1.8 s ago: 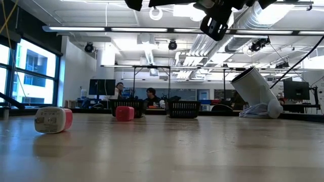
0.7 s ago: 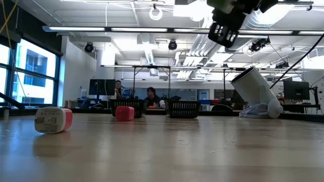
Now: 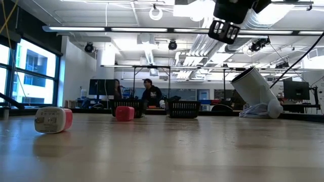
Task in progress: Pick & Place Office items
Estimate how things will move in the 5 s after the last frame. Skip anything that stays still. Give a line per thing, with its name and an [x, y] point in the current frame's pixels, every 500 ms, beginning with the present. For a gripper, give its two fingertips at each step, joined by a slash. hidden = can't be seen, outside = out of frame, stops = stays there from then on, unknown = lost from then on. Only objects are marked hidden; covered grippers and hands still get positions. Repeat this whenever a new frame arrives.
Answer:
pale green charger: hidden hidden hidden hidden hidden hidden [196, 19] [163, 47] [144, 72] [135, 88] [133, 94]
robot's left gripper: outside outside outside outside outside outside [193, 18]/[196, 17] [160, 39]/[162, 45] [144, 69]/[144, 75] [136, 82]/[136, 87] [133, 94]/[133, 98]
robot's right gripper: outside outside outside outside outside outside outside/[188, 16] [201, 5]/[197, 24] [208, 30]/[206, 41] [215, 31]/[213, 42] [218, 30]/[216, 40]

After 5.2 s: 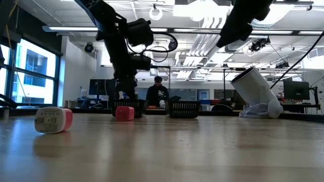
robot's left gripper: [132, 95]/[133, 99] [131, 88]/[131, 96] [128, 88]/[128, 97] [126, 63]/[124, 76] [124, 49]/[124, 63] [118, 22]/[121, 24] [118, 29]/[122, 29] [119, 53]/[120, 52] [118, 75]/[117, 76] [120, 89]/[116, 91] [128, 93]/[125, 94]
robot's right gripper: [221, 36]/[218, 45] [220, 41]/[218, 51] [220, 41]/[218, 51] [222, 43]/[219, 52] [216, 47]/[213, 54] [192, 27]/[191, 36] [189, 28]/[189, 37] [191, 30]/[190, 40] [197, 35]/[195, 45] [199, 37]/[198, 47] [199, 37]/[198, 47]

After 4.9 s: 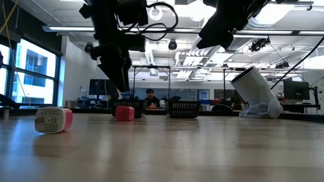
red charger: [125, 113] [125, 113] [125, 113] [124, 112] [124, 112] [121, 106] [128, 59] [139, 37] [146, 23] [150, 16] [158, 14]
robot's left gripper: [128, 91]/[124, 92] [126, 103]/[122, 105] [129, 103]/[125, 105] [126, 112]/[121, 114] [125, 112]/[122, 113] [123, 105]/[120, 107] [129, 58]/[128, 61] [139, 35]/[139, 42] [145, 18]/[145, 25] [149, 9]/[150, 16] [157, 10]/[158, 18]
robot's right gripper: [199, 37]/[198, 47] [204, 46]/[202, 54] [204, 45]/[202, 54] [205, 45]/[204, 53] [205, 45]/[204, 53] [204, 46]/[203, 54] [191, 28]/[190, 38] [173, 4]/[172, 17] outside/[164, 14] outside/[162, 15] outside/[162, 16]

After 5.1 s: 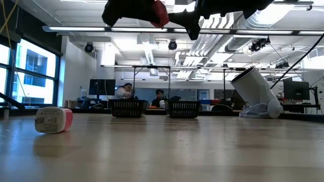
red charger: [159, 14] [164, 7] [168, 7] [167, 6] [165, 8] [159, 23] [144, 39] [144, 52] [138, 69] [137, 79] hidden
robot's left gripper: [158, 10]/[159, 18] [162, 1]/[163, 9] [166, 1]/[168, 9] [165, 0]/[167, 9] outside/[160, 11] outside [140, 7]/[144, 12] [143, 19]/[145, 19] [146, 25]/[147, 22] [144, 27]/[145, 23] [144, 27]/[145, 23]
robot's right gripper: outside/[162, 16] outside/[162, 16] outside/[162, 14] outside/[162, 12] outside/[161, 11] [159, 18]/[160, 28] [139, 34]/[140, 43] [141, 48]/[144, 55] [130, 63]/[133, 70] [133, 75]/[137, 81] [131, 76]/[135, 84]

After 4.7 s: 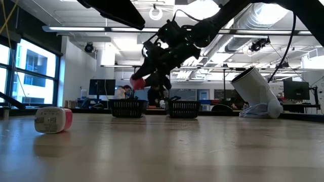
robot's left gripper: [144, 27]/[145, 23] [143, 29]/[144, 23] [140, 32]/[140, 28] [124, 47]/[123, 49] [107, 58]/[106, 63] [89, 70]/[83, 73] [58, 79]/[39, 71] [65, 92]/[48, 82] [64, 109]/[45, 104] [72, 106]/[55, 99] [70, 107]/[53, 99]
robot's right gripper: [133, 77]/[137, 84] [127, 68]/[132, 79] [126, 66]/[133, 81] [136, 37]/[140, 53] [164, 33]/[167, 45] [179, 32]/[180, 41] [173, 19]/[172, 36] [177, 30]/[176, 45] [177, 28]/[176, 45] stops

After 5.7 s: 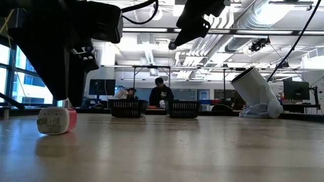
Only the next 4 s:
white and pink charger: [57, 121] [57, 121] [57, 121] [61, 121] [66, 120] [74, 111] [93, 80] [110, 42] [122, 18]
robot's left gripper: [78, 106]/[64, 100] [74, 107]/[55, 98] [74, 107]/[54, 97] [64, 128]/[42, 125] [67, 126]/[52, 124] [69, 124]/[58, 123] [93, 83]/[88, 81] [112, 43]/[109, 48] [124, 17]/[124, 25]
robot's right gripper: [179, 27]/[177, 44] [179, 27]/[177, 44] [179, 26]/[177, 44] [180, 25]/[177, 43] [180, 25]/[177, 43] [180, 25]/[177, 43] [173, 17]/[171, 37] outside/[154, 22] outside/[143, 15]

